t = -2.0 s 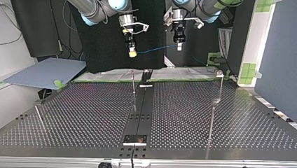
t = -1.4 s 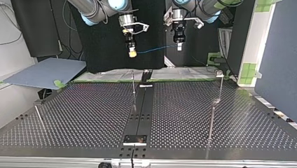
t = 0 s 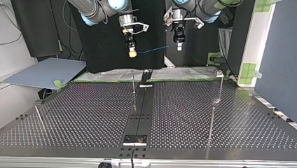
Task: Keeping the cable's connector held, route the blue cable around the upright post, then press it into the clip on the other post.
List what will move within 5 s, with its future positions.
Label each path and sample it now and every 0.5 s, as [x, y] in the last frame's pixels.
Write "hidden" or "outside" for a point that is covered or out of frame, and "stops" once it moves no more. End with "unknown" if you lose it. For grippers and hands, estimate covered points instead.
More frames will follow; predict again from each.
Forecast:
robot's right gripper: [133, 53] [133, 53] [133, 53] [133, 53] [133, 53] [133, 53] [133, 53] [136, 51] [136, 50] [136, 50] [135, 47]

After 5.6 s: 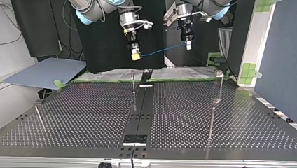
blue cable with connector: [172, 47] [174, 56] [176, 63] [180, 67] [183, 75] [187, 88] [192, 103] [196, 111] [199, 116] [200, 113] [200, 109]
robot's left gripper: [189, 48] [196, 56] [208, 72] [210, 78] [214, 88] [223, 101] [234, 119] [240, 128] [242, 134] [236, 132] [229, 128]
robot's right gripper: [136, 57] [132, 66] [132, 70] [137, 78] [139, 88] [142, 97] [144, 107] [147, 116] [151, 122] [154, 118] [158, 110]

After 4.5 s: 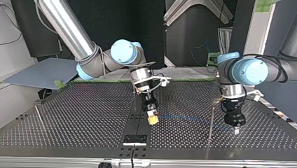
blue cable with connector: [200, 113] [200, 109] [200, 107] [199, 106] [199, 105] [197, 102] [196, 98] [194, 95] [192, 93] [190, 92] [188, 92]
robot's left gripper: [236, 132] [229, 128] [222, 125] [221, 123] [223, 122] [224, 122] [226, 123] stops
robot's right gripper: [154, 118] [158, 110] [160, 105] [160, 100] [160, 94] [157, 86] [153, 74] [150, 66] [147, 61] [142, 55] [135, 53]

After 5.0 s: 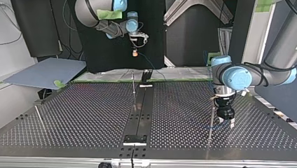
blue cable with connector: [188, 92] [186, 91] [185, 91] [184, 91] [183, 91] stops
robot's left gripper: [227, 123] [227, 123] [228, 123] [229, 123] [229, 123] [230, 123] [230, 123] [230, 122] [228, 118] [226, 112] [221, 109]
robot's right gripper: [135, 53] [129, 55] [123, 53] [120, 53] [117, 55] [116, 56] [112, 54] [111, 46] [113, 48] [116, 49] [116, 49]

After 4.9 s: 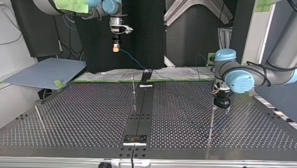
robot's left gripper: [222, 110] [219, 102] [214, 96] [207, 93] [212, 98] [220, 102] [227, 101] [225, 97] [228, 94] [231, 88] [219, 88]

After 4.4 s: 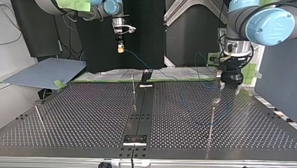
robot's left gripper: [230, 90] [224, 88] [214, 93] [220, 96] [219, 101] [218, 100] [219, 100] [224, 98] [230, 95] [230, 95] [227, 99]

